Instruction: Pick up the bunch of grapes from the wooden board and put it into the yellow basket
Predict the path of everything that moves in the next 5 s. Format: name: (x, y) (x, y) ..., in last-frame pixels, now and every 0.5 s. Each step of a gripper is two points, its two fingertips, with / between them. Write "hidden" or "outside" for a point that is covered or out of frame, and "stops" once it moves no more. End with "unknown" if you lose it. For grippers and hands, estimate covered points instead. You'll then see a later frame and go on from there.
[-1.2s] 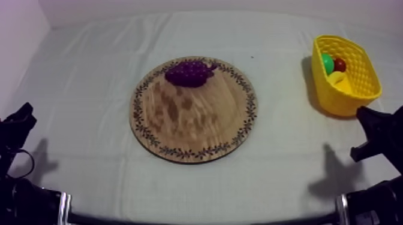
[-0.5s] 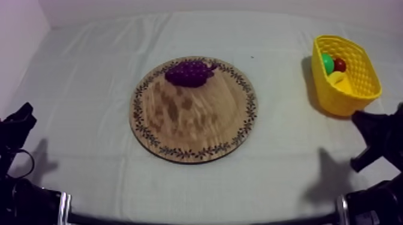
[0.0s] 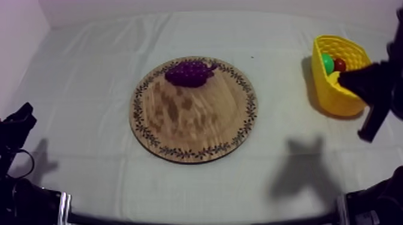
purple bunch of grapes: (190, 74) (190, 74) (190, 74) (190, 74) (190, 74) (190, 74) (189, 74) (190, 70) (191, 29) (230, 7) (278, 17)
robot's right gripper: (343, 83)/(343, 83) (308, 15)/(308, 14) (242, 0)/outside (217, 22)/outside (206, 55)/(214, 19) (197, 79)/(204, 47) (193, 90)/(199, 60) (194, 83)/(199, 62) (199, 45)/(206, 22) (218, 22)/outside (301, 32)/(319, 17)

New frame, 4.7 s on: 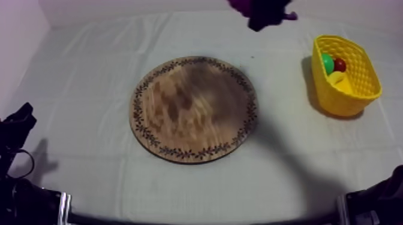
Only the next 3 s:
purple bunch of grapes: (257, 4) (292, 25) (327, 47) (354, 66) (351, 74) (348, 82) (346, 87)
robot's right gripper: (251, 24)/(267, 2) (326, 41)/(345, 30) (354, 58)/(374, 52) (340, 68)/(362, 64) (341, 64)/(367, 59) (364, 63)/(376, 61) (375, 83)/(376, 83)

